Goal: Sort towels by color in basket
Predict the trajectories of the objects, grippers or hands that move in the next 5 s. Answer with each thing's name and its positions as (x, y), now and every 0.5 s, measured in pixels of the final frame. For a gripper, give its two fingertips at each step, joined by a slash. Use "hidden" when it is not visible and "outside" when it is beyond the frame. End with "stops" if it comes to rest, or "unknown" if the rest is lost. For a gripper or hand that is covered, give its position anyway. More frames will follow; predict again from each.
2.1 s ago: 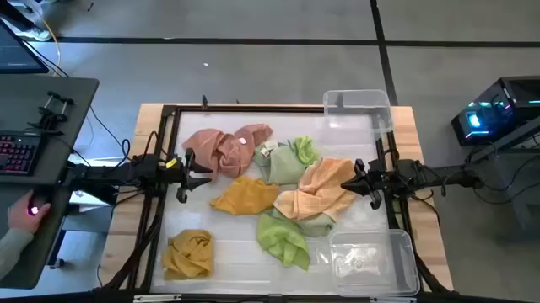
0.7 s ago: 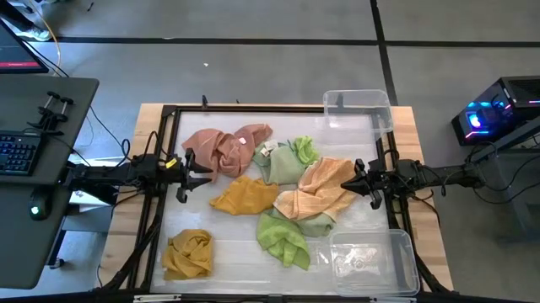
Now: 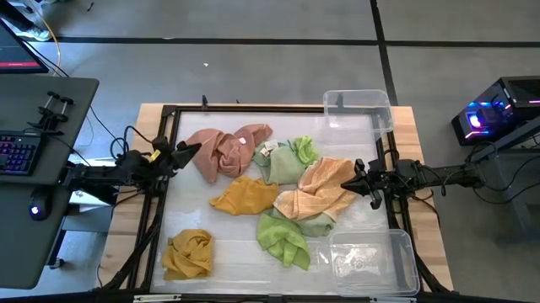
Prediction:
mustard yellow towel: (246, 195) (246, 195) (246, 195) (246, 195) (247, 196) (267, 178) (286, 151) (291, 136) (287, 135) (283, 135) hidden
robot's left gripper: (202, 145)/(200, 148) (194, 133)/(192, 135) (223, 146)/(225, 149) (245, 180)/(248, 186) (248, 193)/(253, 202) (258, 186)/(258, 187) (277, 137)/(277, 137) (280, 135)/(280, 135) (278, 125)/(278, 125) (283, 130)/(283, 130) (279, 124)/(280, 131)
robot's right gripper: (341, 186)/(341, 186) (341, 187)/(341, 186) (341, 187)/(341, 186) (341, 187)/(341, 186) (341, 187)/(341, 186) (341, 186)/(341, 186) (340, 181)/(340, 181) (359, 153)/(359, 153) (328, 135)/(329, 129) (282, 138)/(285, 123) (301, 132)/(302, 130)

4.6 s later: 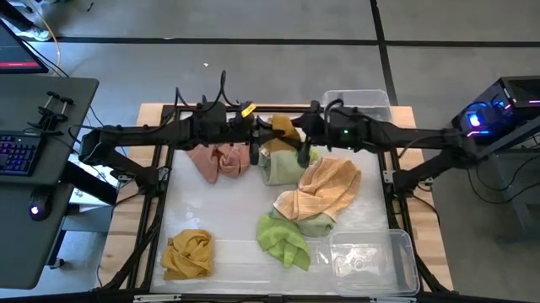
mustard yellow towel: (283, 135) hidden hidden hidden (359, 121) stops
sage green towel with tag: (280, 163) (280, 163) (280, 163) (280, 163) (280, 163) (280, 163) (280, 163) (283, 158) (311, 176) (358, 223) (382, 248)
robot's left gripper: (284, 130)/(284, 130) (277, 124)/(279, 132) (275, 129)/(278, 137) (273, 132)/(276, 139) (262, 136)/(265, 143) (237, 143)/(241, 151) (233, 159)/(234, 167) (231, 152)/(233, 160) (236, 128)/(239, 136) (236, 128)/(239, 137) (237, 133)/(240, 141)
robot's right gripper: (278, 138)/(281, 126) (322, 124)/(323, 121) (359, 110)/(364, 106) (360, 106)/(370, 101) (308, 127)/(312, 118) (280, 163)/(285, 155) (284, 176)/(287, 173) (285, 159)/(285, 159) (320, 149)/(320, 149) (374, 231)/(374, 231) (379, 260)/(380, 260)

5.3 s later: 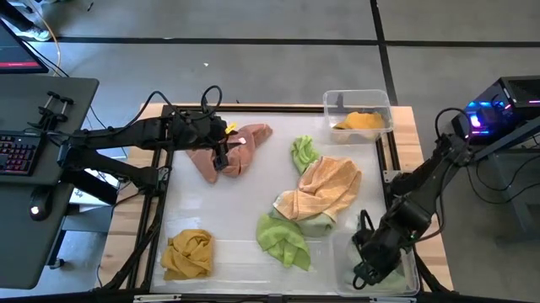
lime green towel: (283, 241) (283, 241) (283, 241) (283, 241) (285, 242) (286, 243) (281, 237) (273, 228) (274, 219) (316, 245) (346, 261)
robot's left gripper: (238, 134)/(240, 142) (239, 136)/(241, 145) (240, 147)/(241, 156) (242, 178)/(243, 185) (261, 232)/(262, 237) (288, 234)/(289, 246) (276, 234)/(277, 237) (272, 225)/(272, 225) (284, 201)/(284, 201) (280, 198)/(281, 203) (278, 201)/(279, 206)
robot's right gripper: (378, 282)/(382, 279) (376, 283)/(385, 278) (348, 267)/(354, 261) (305, 193)/(311, 188) (298, 210)/(303, 201) (287, 222)/(290, 212) (295, 230)/(298, 219) (290, 228)/(292, 217) (272, 211)/(274, 200) (309, 234)/(309, 233) (378, 265)/(378, 264)

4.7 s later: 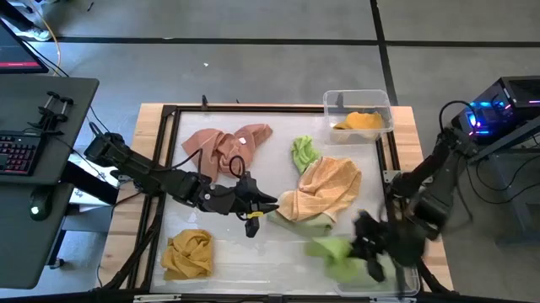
lime green towel: (336, 258) (353, 262) (370, 266) stops
peach striped towel: (321, 190) (321, 190) (321, 190) (321, 190) (321, 190) (321, 190) (321, 190) (323, 191) (331, 191) (329, 165) (351, 88)
robot's left gripper: (278, 201)/(279, 206) (278, 201)/(279, 206) (278, 201)/(279, 206) (278, 201)/(279, 206) (277, 204)/(278, 208) (266, 199)/(267, 204) (228, 162)/(229, 166) (223, 141)/(223, 142) (224, 130)/(225, 131) (237, 105)/(238, 106) (243, 95)/(243, 96)
robot's right gripper: (344, 255)/(343, 254) (376, 266)/(378, 263) (384, 277)/(390, 270) (368, 263)/(373, 258) (374, 269)/(381, 262) (346, 227)/(352, 218) (315, 182)/(325, 171) (312, 193)/(319, 182) (331, 192)/(333, 191) (329, 159)/(329, 159) (380, 61)/(380, 60)

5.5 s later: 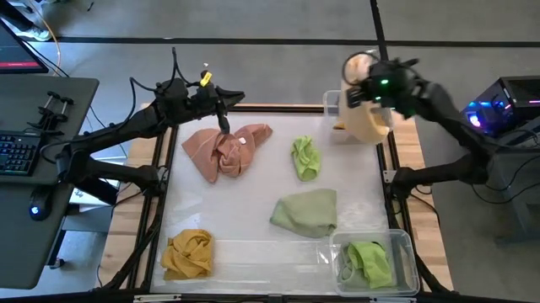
peach striped towel: (365, 101) (362, 107) (358, 112) (355, 117) (356, 118) (356, 116) (355, 115) stops
robot's left gripper: (244, 93)/(244, 94) (247, 94)/(247, 95) (247, 94)/(247, 94) (248, 106)/(248, 107) (252, 106)/(253, 107) (252, 106)/(253, 107) (252, 106)/(253, 106) (252, 106)/(253, 106) (252, 106)/(253, 107) (249, 116)/(249, 117) (249, 117)/(249, 117)
robot's right gripper: (358, 83)/(359, 83) (351, 98)/(352, 97) (358, 115)/(364, 113) (343, 127)/(348, 124) (355, 119)/(362, 117) (352, 113)/(358, 111) (369, 121)/(377, 119) (354, 120)/(361, 120) (341, 111)/(347, 108) (305, 156)/(311, 153) (300, 162)/(309, 158)

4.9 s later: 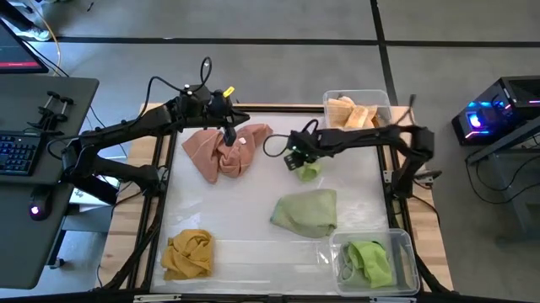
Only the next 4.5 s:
light lime green towel: (306, 159) (308, 167) (344, 220) (371, 262) (366, 261) stops
robot's left gripper: (249, 117)/(249, 117) (250, 116)/(250, 116) (250, 115)/(250, 116) (253, 118)/(254, 119) (259, 122)/(259, 123) (257, 131)/(258, 132) (268, 147)/(269, 148) (277, 169)/(278, 170) stops
robot's right gripper: (296, 160)/(305, 156) (303, 169)/(304, 168) (326, 203)/(326, 203) (372, 262)/(372, 261) (366, 253)/(366, 249) (374, 275)/(372, 263) (377, 294)/(375, 281) (397, 287)/(399, 279) (364, 268)/(366, 257) (320, 227)/(322, 217)

